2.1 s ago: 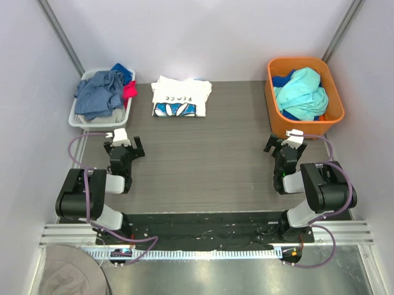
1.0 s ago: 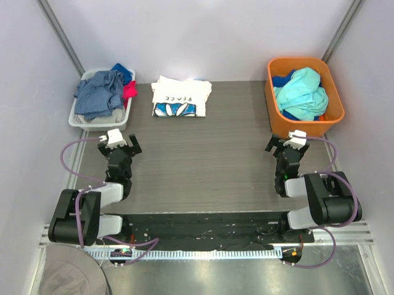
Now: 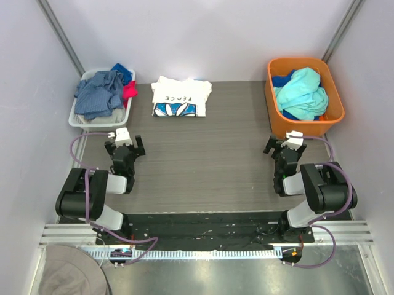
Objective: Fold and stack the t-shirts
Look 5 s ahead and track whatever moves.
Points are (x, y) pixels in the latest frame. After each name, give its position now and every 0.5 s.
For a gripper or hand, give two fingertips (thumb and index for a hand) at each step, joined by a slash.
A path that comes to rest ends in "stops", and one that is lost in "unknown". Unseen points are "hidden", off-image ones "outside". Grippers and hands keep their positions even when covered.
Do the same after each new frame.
beige bucket hat: (73, 278) (73, 278) (72, 277) (69, 276) (66, 275) (188, 275) (346, 250) (366, 208) (334, 190) (322, 183) (321, 182)
human hand: outside outside outside outside (93, 291)/(90, 294) outside outside outside (342, 219)/(353, 211) (352, 241)/(361, 234) (368, 276)/(377, 271)

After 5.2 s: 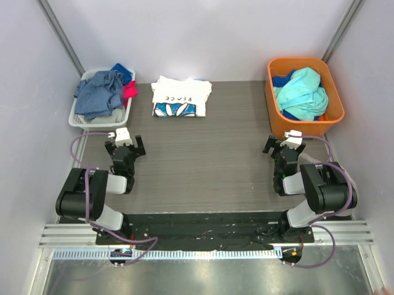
teal t-shirt: (301, 94) (301, 94) (301, 94) (301, 94) (301, 94) (301, 94) (301, 94) (301, 94) (301, 94) (300, 94) (303, 71)
robot's left gripper: (118, 145)/(138, 141) (118, 145)/(138, 141) (118, 145)/(138, 141) (118, 145)/(138, 141) (115, 141)/(136, 137) (121, 143)/(142, 140) (123, 136)/(145, 130) (132, 145)/(153, 140) (133, 150)/(154, 145) stops
robot's right gripper: (271, 140)/(291, 144) (271, 140)/(291, 144) (271, 140)/(291, 144) (271, 140)/(291, 144) (268, 136)/(289, 140) (256, 122)/(277, 123) (266, 78)/(288, 83) (302, 72)/(320, 82) (297, 88)/(306, 93) (304, 89)/(304, 89) (324, 34)/(324, 34)

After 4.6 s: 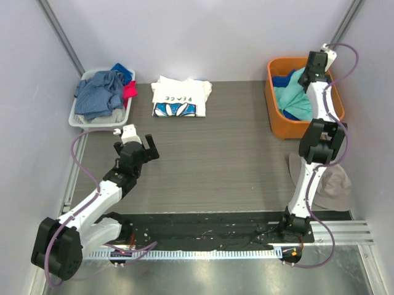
teal t-shirt: (300, 94) (298, 72) (247, 128) (216, 163) (217, 163) stops
robot's left gripper: (133, 150)/(154, 146) (131, 150)/(152, 145) (125, 153)/(147, 147) (126, 155)/(147, 150) (132, 157)/(153, 152) (132, 156)/(153, 151) (131, 158)/(152, 152) (131, 159)/(152, 154) (131, 159)/(152, 154) (131, 161)/(152, 156) (147, 164)/(165, 159)
robot's right gripper: (307, 82)/(307, 82) (306, 24)/(306, 24) (262, 61)/(262, 61) (237, 156)/(253, 157) (219, 157)/(239, 153) (205, 191)/(221, 181) (194, 209)/(207, 197) (192, 207)/(202, 199) (194, 204)/(198, 201) (204, 199)/(204, 199) (221, 157)/(221, 157)

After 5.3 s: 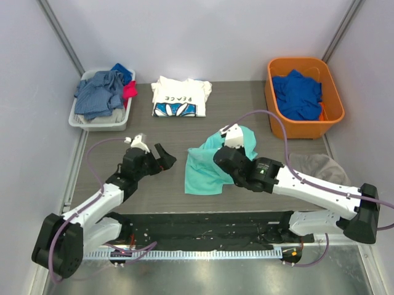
teal t-shirt: (217, 160) (217, 160) (217, 160) (217, 160) (217, 160) (218, 160) (219, 159) (209, 149) (195, 136) (169, 125) (150, 124)
robot's left gripper: (159, 164)/(175, 159) (163, 159)/(179, 156) (160, 165)/(174, 158) (164, 164)/(179, 159) (172, 186)/(189, 185) (186, 187)/(197, 188) (184, 185)/(184, 185) (131, 125)/(132, 125) (109, 115)/(110, 115) (79, 77)/(80, 77) (81, 66)/(81, 66)
robot's right gripper: (229, 155)/(229, 155) (234, 152)/(234, 152) (234, 152)/(234, 152) (235, 154)/(235, 154) (235, 154)/(235, 154) (238, 155)/(238, 155) (241, 153)/(241, 153) (265, 108)/(265, 108) (279, 98)/(279, 98) (244, 94)/(244, 94) (263, 122)/(263, 122)

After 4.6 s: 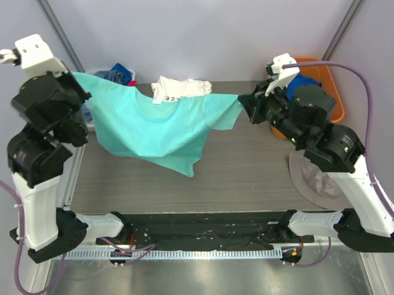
teal t-shirt: (156, 122) (147, 125) (139, 128) (132, 143) (164, 162) (181, 162) (186, 160) (189, 159) stops
robot's left gripper: (66, 75)/(67, 75) (122, 55)/(123, 55) (131, 74)/(131, 74) (20, 107)/(20, 106) (142, 67)/(142, 66) (186, 91)/(187, 91) (189, 95)/(192, 96) (161, 77)/(182, 78) (113, 123)/(138, 113) (104, 145)/(128, 133) (100, 153)/(124, 141)
robot's right gripper: (242, 95)/(242, 95) (259, 138)/(259, 138) (254, 123)/(254, 123) (218, 124)/(218, 124) (237, 161)/(237, 161) (244, 171)/(244, 171) (244, 169)/(246, 169) (238, 155)/(258, 155) (216, 139)/(235, 136) (199, 132)/(211, 128) (200, 131)/(212, 128)

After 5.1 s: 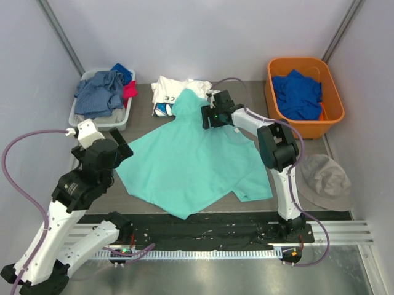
teal t-shirt: (190, 158) (206, 150) (206, 150) (206, 150) (206, 150) (206, 150) (206, 150) (206, 150) (206, 148) (210, 146) (211, 145)
robot's left gripper: (101, 153)/(125, 142) (108, 156)/(132, 146) (117, 160)/(140, 151) (117, 162)/(140, 152) (115, 165)/(137, 154) (114, 166)/(136, 156) (110, 170)/(132, 158) (109, 171)/(131, 160) (109, 172)/(131, 160) (112, 170)/(134, 159) (128, 167)/(150, 158)
robot's right gripper: (204, 127)/(216, 124) (221, 117)/(234, 117) (219, 120)/(233, 118) (186, 148)/(198, 140) (183, 178)/(193, 167) (172, 197)/(179, 184) (174, 201)/(181, 190) (176, 198)/(176, 198) (175, 184)/(175, 184) (188, 161)/(188, 161) (194, 151)/(211, 144)

